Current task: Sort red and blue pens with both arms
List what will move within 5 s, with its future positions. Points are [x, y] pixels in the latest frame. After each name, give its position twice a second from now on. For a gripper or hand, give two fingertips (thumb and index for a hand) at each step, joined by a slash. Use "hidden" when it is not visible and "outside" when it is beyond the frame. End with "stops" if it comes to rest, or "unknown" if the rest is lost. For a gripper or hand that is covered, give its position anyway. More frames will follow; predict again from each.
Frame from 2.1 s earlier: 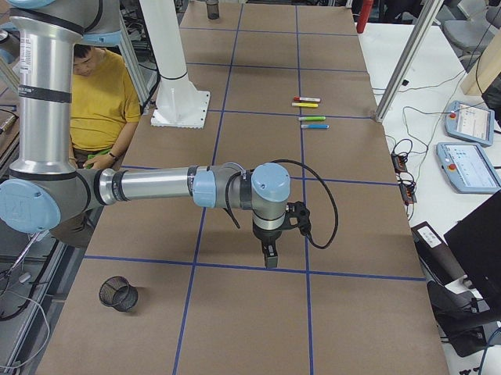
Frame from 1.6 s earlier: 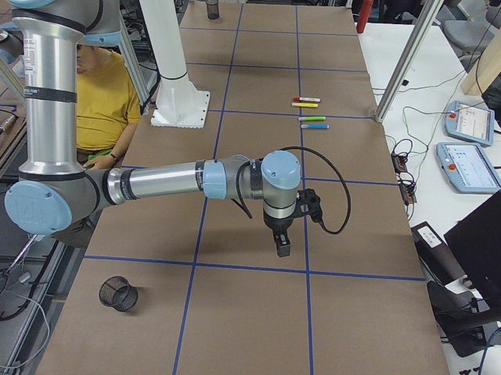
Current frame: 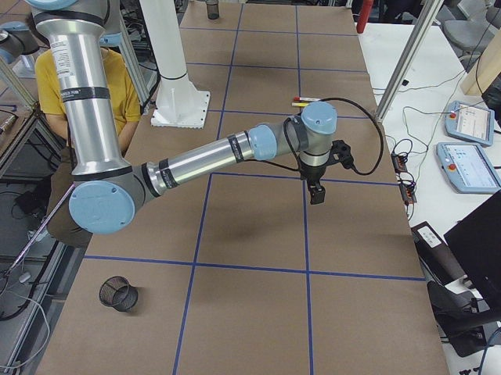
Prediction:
hand on the left: [100, 155]/[102, 162] [108, 153]/[104, 162] [112, 154]/[106, 162] stops
robot's left gripper: outside [295, 8]/[293, 12] [296, 27]/[296, 32] [297, 50]/[299, 57] [295, 70]/[297, 79] [296, 83]/[297, 92] [297, 89]/[297, 95] stops
robot's right gripper: [303, 182]/[313, 204] [309, 160]/[317, 181] [308, 143]/[313, 162] [303, 135]/[307, 152] [298, 131]/[300, 147] stops

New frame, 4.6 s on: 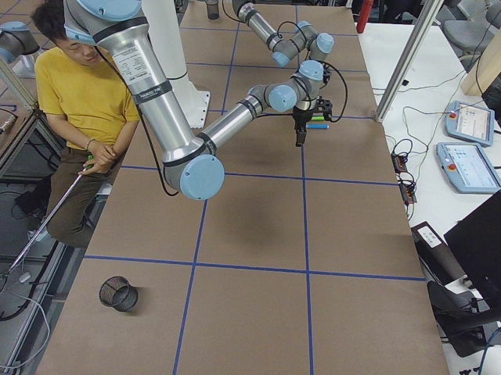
hand on the left: [114, 154]/[107, 162] [114, 154]/[107, 162] [114, 154]/[107, 162] [114, 154]/[107, 162] [114, 154]/[107, 162] [114, 154]/[107, 162] [114, 154]/[107, 162] [114, 153]/[107, 162] [112, 152]/[105, 160] [111, 151]/[104, 159] [101, 153]/[94, 160]
robot's left gripper: [297, 91]/[297, 96] [297, 93]/[297, 98] [295, 95]/[295, 100] [294, 97]/[293, 100] [294, 97]/[293, 100] [294, 97]/[294, 99] [295, 93]/[295, 95] [290, 76]/[289, 78] [276, 41]/[274, 43] [254, 16]/[253, 18] outside

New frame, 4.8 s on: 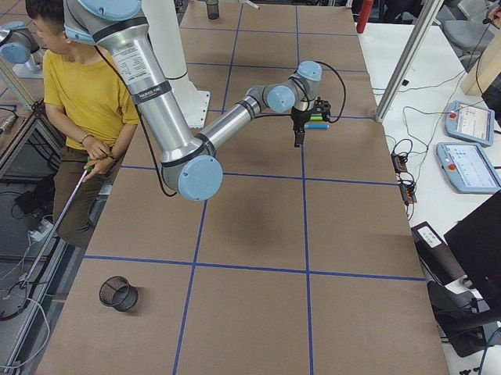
hand on the left: [110, 151]/[103, 158] [81, 158]/[75, 163] [72, 154]/[66, 160] [67, 149]/[61, 155] [73, 146]/[67, 152] [78, 142]/[73, 148] [83, 138]/[78, 145] [87, 133]/[82, 142] [86, 129]/[82, 139] [84, 126]/[80, 136] [84, 125]/[80, 135]
hand on the right: [85, 166]/[84, 180] [83, 166]/[84, 178] [64, 162]/[68, 175] [48, 158]/[54, 171] [57, 155]/[62, 167] [67, 153]/[70, 163] [74, 151]/[78, 162] [79, 151]/[85, 163] [81, 149]/[88, 159] [82, 148]/[91, 155] [83, 148]/[91, 154]
robot's left gripper: [242, 0]/[240, 2] outside outside outside outside outside outside outside stops
robot's right gripper: [295, 131]/[297, 146] [295, 130]/[296, 146] [294, 130]/[296, 146] [292, 130]/[294, 145] [290, 130]/[292, 145] [287, 130]/[289, 145] stops

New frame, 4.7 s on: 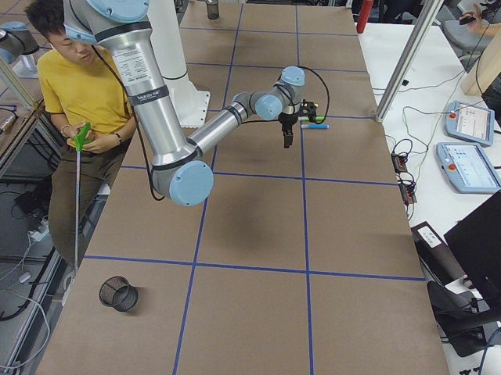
robot's right gripper: [284, 131]/[286, 147] [284, 131]/[286, 147] [284, 131]/[286, 147] [284, 131]/[287, 146] [285, 132]/[288, 147] [286, 131]/[288, 146] [286, 129]/[288, 144] [286, 125]/[288, 140] [298, 119]/[297, 133] [309, 110]/[307, 122] [313, 110]/[310, 121]

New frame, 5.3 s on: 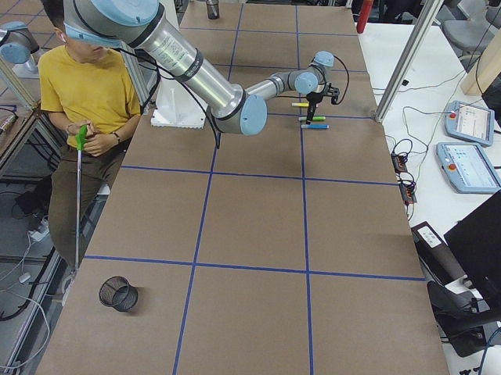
blue pen: [315, 127] [315, 127] [315, 127] [315, 127] [315, 127] [315, 127] [316, 127] [316, 123] [313, 127] [309, 131] [296, 140]
robot's right gripper: [310, 113]/[308, 123] [307, 118]/[306, 126] [305, 122]/[304, 129] [304, 123]/[303, 129] [303, 123]/[302, 128] [302, 125]/[302, 129] [302, 125]/[302, 127] [303, 117]/[303, 119] [301, 116]/[301, 118] [295, 126]/[295, 129] [279, 138]/[280, 140]

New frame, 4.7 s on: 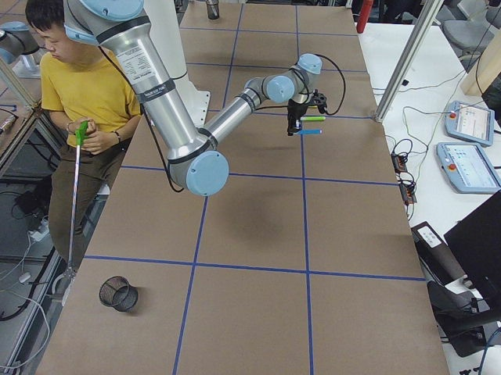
blue pen: [308, 132] [288, 144] [247, 177] [202, 212] [165, 238] [133, 258] [125, 268] [119, 278] [114, 287] [112, 288] [115, 293]
robot's right gripper: [291, 130]/[292, 133] [268, 146]/[269, 149] [233, 179]/[235, 182] [183, 215]/[185, 218] [134, 242]/[136, 246] [99, 264]/[101, 269] [85, 276]/[86, 282] [86, 278]/[87, 283] [86, 286]/[87, 291] [83, 287]/[84, 292] [80, 282]/[84, 297]

